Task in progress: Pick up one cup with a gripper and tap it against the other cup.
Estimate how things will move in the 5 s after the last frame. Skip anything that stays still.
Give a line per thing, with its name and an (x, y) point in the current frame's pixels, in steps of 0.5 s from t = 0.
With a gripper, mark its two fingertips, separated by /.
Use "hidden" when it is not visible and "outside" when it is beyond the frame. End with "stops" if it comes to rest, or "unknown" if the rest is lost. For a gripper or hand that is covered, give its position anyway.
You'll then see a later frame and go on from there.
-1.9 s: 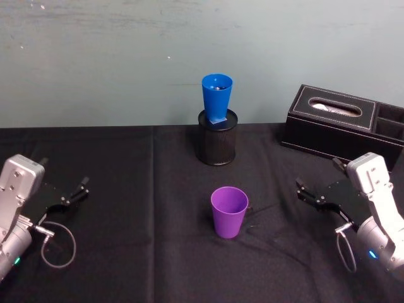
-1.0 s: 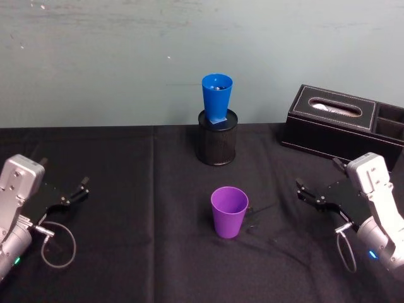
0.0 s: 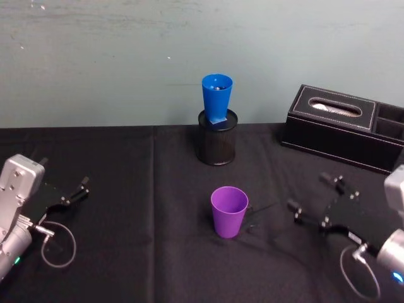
robot's right gripper: (291, 205)/(320, 179) (268, 251)/(290, 218) (246, 241)/(268, 211) (232, 228)/(255, 201) (220, 220)/(242, 194) (216, 215)/(239, 189) (216, 215)/(239, 188) (216, 215)/(239, 188) (218, 211)/(236, 191) stops

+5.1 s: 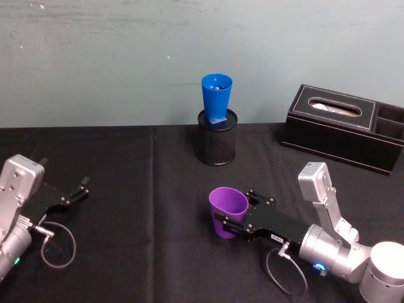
purple plastic cup: (228, 212) (233, 193) (237, 160) (237, 146) (239, 145) (239, 145) (239, 145) (239, 145) (238, 143) (235, 136) (232, 130)
robot's right gripper: (219, 210)/(235, 191) (224, 190)/(241, 172) (227, 155)/(245, 137) (226, 141)/(244, 124) (225, 140)/(243, 122) (225, 140)/(243, 122) (225, 140)/(243, 122) (225, 140)/(243, 122) (225, 140)/(243, 123) (223, 145)/(241, 129) (219, 128)/(239, 115)

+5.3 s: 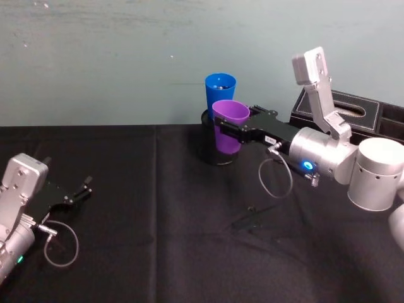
purple plastic cup: (230, 126) (229, 120) (226, 116) (224, 115) (223, 112) (223, 110) (223, 107) stops
robot's right gripper: (217, 117)/(237, 107) (217, 109)/(237, 100) (215, 107)/(235, 99) (214, 105)/(234, 97) (213, 102)/(234, 94) (213, 99)/(234, 91) stops

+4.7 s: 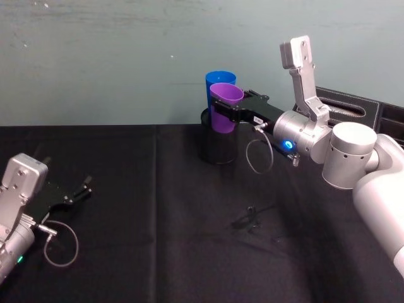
purple plastic cup: (225, 107) (225, 107) (225, 108) (226, 111) (227, 114) (229, 121) (234, 143) (238, 164) stops
robot's right gripper: (213, 97)/(233, 90) (213, 97)/(233, 90) (212, 98)/(232, 90) (211, 97)/(231, 88) (210, 101)/(230, 91) (217, 115)/(237, 103) (228, 139)/(247, 125) (224, 157)/(243, 142) stops

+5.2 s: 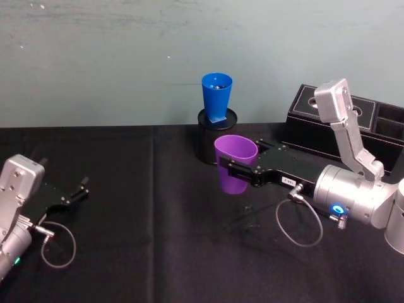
purple plastic cup: (235, 163) (235, 168) (233, 191) (233, 201) (233, 205) (235, 208) (238, 209) stops
robot's right gripper: (224, 157)/(243, 142) (224, 160)/(243, 144) (222, 187)/(241, 170) (222, 201)/(241, 185) (223, 203)/(242, 187) (223, 203)/(242, 188) (220, 207)/(246, 185) (220, 206)/(246, 185) (234, 170)/(266, 152) (268, 166)/(305, 160) (265, 171)/(301, 164)

